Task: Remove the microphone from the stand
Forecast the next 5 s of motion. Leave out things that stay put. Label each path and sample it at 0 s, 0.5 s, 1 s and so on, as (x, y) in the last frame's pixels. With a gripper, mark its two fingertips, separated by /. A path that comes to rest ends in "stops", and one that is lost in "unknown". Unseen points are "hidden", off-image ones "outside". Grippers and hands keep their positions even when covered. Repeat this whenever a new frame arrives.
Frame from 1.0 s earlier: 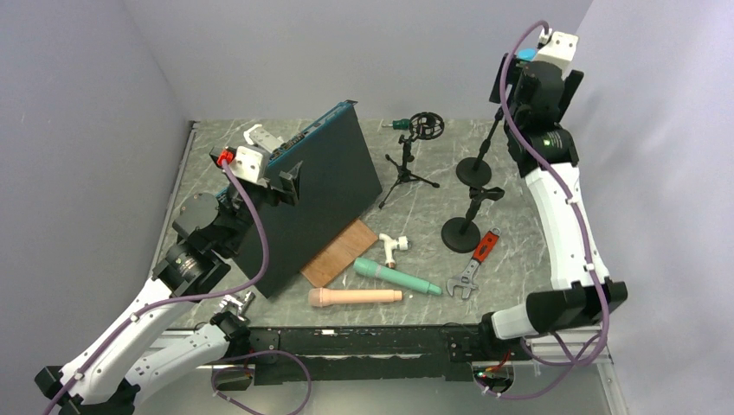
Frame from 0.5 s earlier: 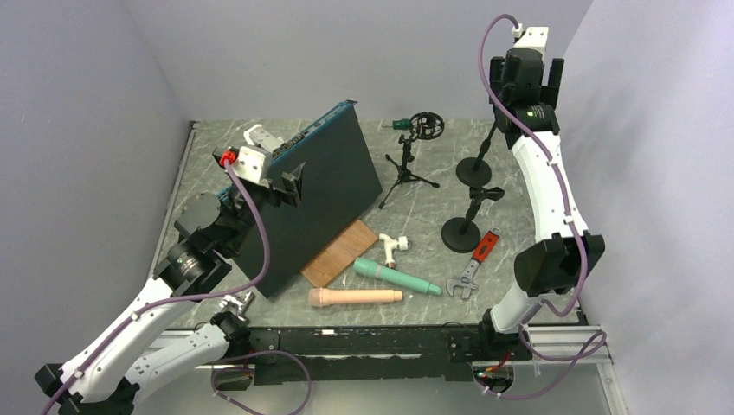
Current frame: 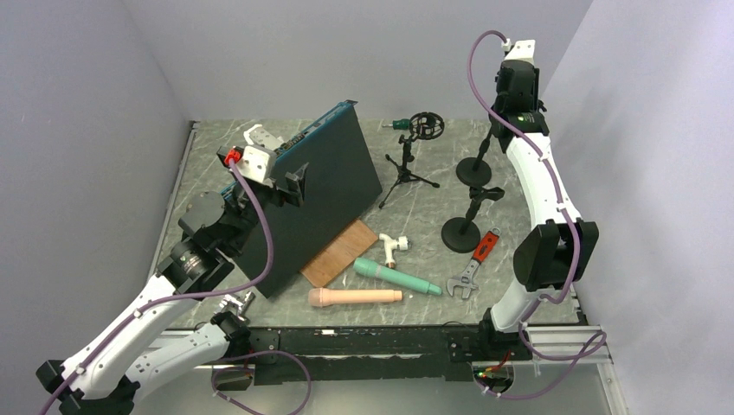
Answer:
blue microphone: hidden hidden (528, 71) (440, 134) (398, 197) (403, 244) (408, 253) (429, 245) (431, 242) (433, 237) (434, 236)
robot's left gripper: (265, 146)/(307, 162) (268, 146)/(310, 164) (273, 148)/(313, 166) (279, 150)/(318, 168) stops
robot's right gripper: (518, 99)/(532, 99) (532, 77)/(542, 77) (531, 63)/(543, 62) (430, 150)/(436, 144) (398, 213)/(403, 206) (400, 248)/(404, 241) (407, 257)/(411, 250) (427, 244)/(433, 238) (424, 249)/(432, 241) (420, 241)/(438, 226) (451, 138)/(487, 132)

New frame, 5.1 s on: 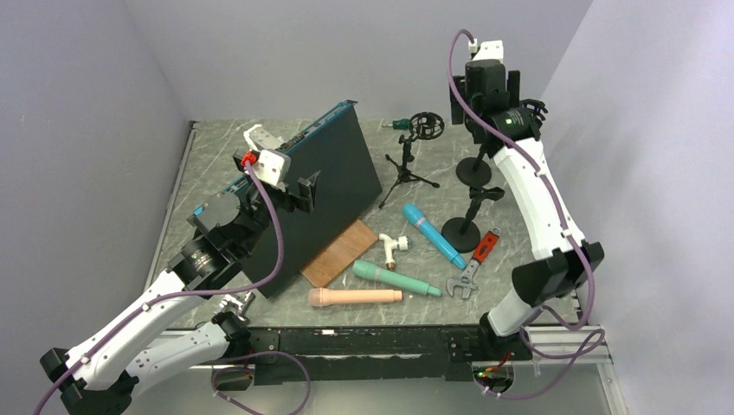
black round-base stand with shock mount: (499, 141) (499, 141) (499, 141) (498, 143) (497, 147) (493, 151) (490, 154) stops
robot's left gripper: (279, 153)/(318, 171) (280, 153)/(319, 171) (281, 153)/(320, 172) (282, 154)/(321, 172) (283, 154)/(322, 172) (284, 154)/(323, 173) (287, 155)/(326, 174) (288, 155)/(326, 174) (289, 156)/(327, 175) (270, 154)/(311, 170) (187, 172)/(229, 185)
robot's right gripper: (468, 109)/(505, 107) (474, 102)/(501, 99) (489, 109)/(509, 108) (495, 109)/(506, 108) (497, 112)/(505, 112) (485, 137)/(491, 137) (475, 139)/(492, 138) (465, 146)/(499, 145) (462, 133)/(498, 135) (447, 151)/(479, 151) (481, 193)/(518, 191)

